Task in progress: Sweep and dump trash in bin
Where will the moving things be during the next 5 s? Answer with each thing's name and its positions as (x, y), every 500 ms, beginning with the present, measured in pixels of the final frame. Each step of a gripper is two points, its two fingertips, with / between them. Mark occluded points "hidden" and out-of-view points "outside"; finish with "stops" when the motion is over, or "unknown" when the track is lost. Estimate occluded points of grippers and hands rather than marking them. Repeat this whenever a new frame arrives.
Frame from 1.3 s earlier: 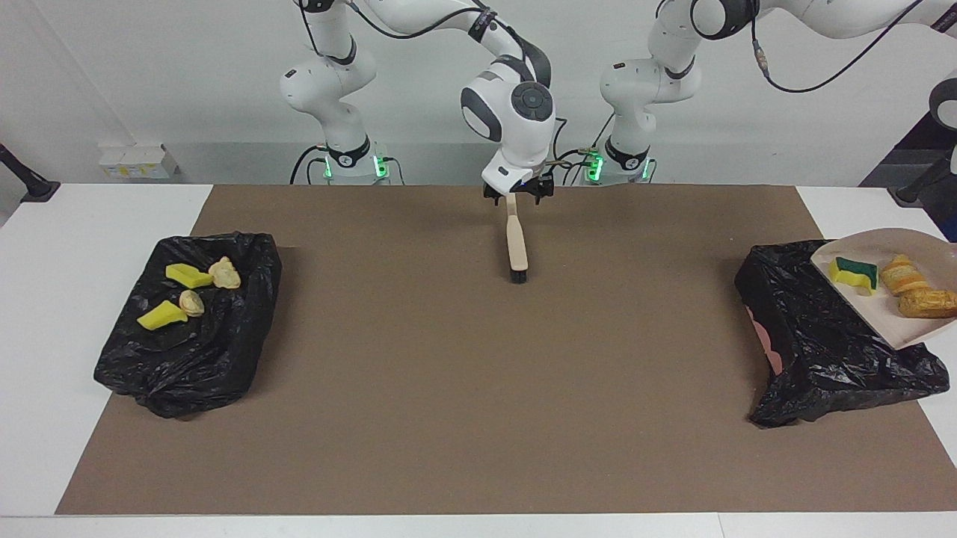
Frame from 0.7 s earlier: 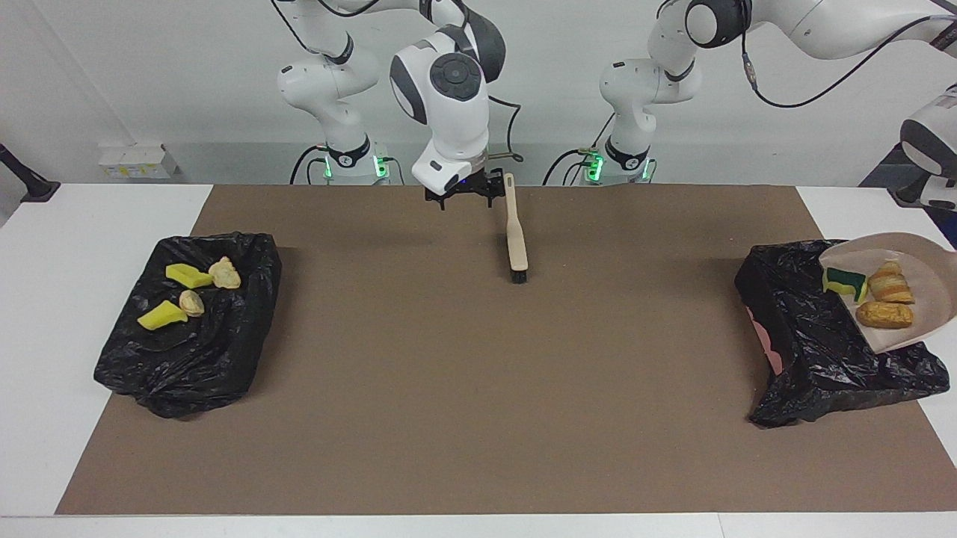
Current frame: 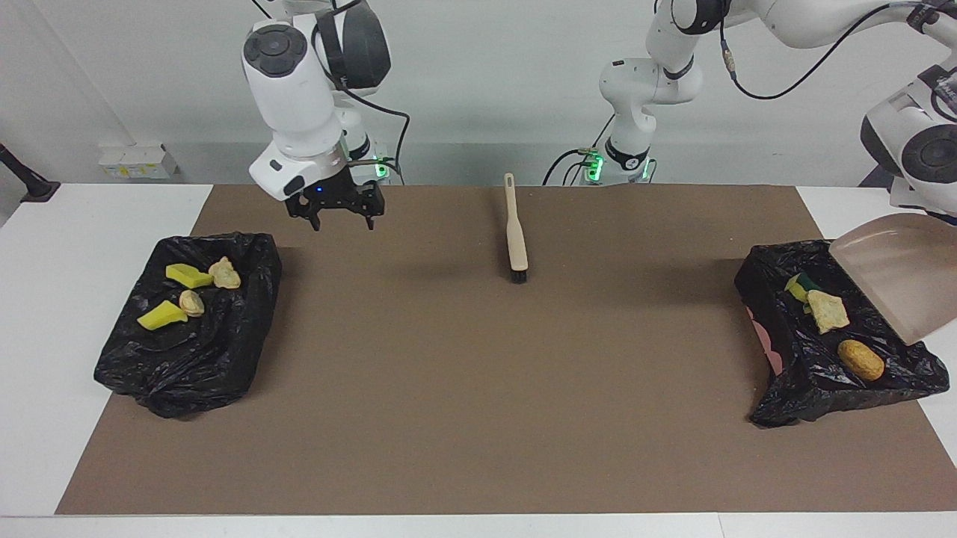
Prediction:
beige dustpan: (908, 269) (841, 284) (754, 310) (665, 342) (601, 364) (544, 384) (534, 391) stops
robot's left gripper: outside (944, 204)/outside (806, 242)/(822, 252) (685, 265)/(702, 271) (564, 308)/(579, 310) (533, 318)/(547, 320) (526, 325)/(543, 327) (539, 315)/(582, 316) (625, 273)/(674, 278) (697, 219)/(751, 226) (724, 193)/(781, 199)
robot's right gripper: (323, 227)/(372, 226) (227, 223)/(280, 224) (207, 205)/(260, 209) (215, 202)/(268, 203) (220, 203)/(273, 203) (220, 203)/(273, 203) (218, 202)/(271, 203) (212, 194)/(264, 196) stops

